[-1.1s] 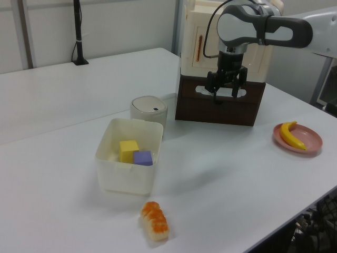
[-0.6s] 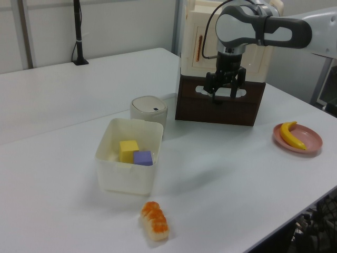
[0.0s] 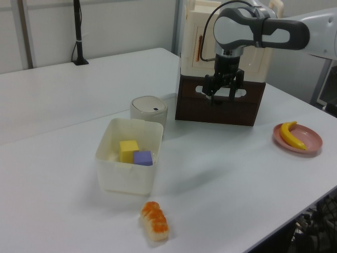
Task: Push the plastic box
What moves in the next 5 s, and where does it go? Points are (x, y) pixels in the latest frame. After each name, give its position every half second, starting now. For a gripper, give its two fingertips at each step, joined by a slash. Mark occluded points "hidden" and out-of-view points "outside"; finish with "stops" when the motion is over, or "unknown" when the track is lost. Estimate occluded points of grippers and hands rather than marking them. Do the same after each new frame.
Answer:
translucent white plastic box: (130, 156) (130, 156) (130, 156) (130, 156) (130, 156) (130, 156) (127, 156) (124, 155) (118, 154) (113, 154) (113, 154)
yellow cube: (129, 151) (129, 151) (129, 151) (129, 151) (129, 151) (129, 151) (127, 151) (123, 150) (119, 150) (115, 150) (114, 150)
purple cube: (143, 161) (143, 161) (143, 161) (143, 161) (143, 161) (143, 161) (141, 160) (138, 159) (132, 159) (128, 159) (127, 159)
gripper: (231, 100)/(211, 105) (225, 104)/(216, 107) (221, 107)/(221, 107) (212, 113)/(212, 113) (194, 136)/(194, 137) (182, 160)/(182, 160) (174, 165)/(174, 166) (164, 161)/(164, 161) (161, 163)/(161, 163) (153, 160)/(153, 160) (188, 137)/(188, 137)

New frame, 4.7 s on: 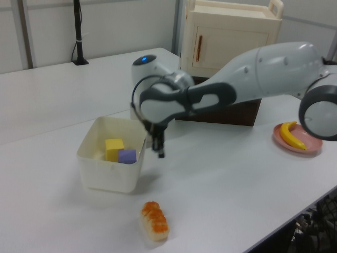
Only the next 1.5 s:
gripper: (162, 156)/(162, 156) (202, 130)/(202, 130) (212, 119)/(212, 119) (215, 110)/(202, 113)

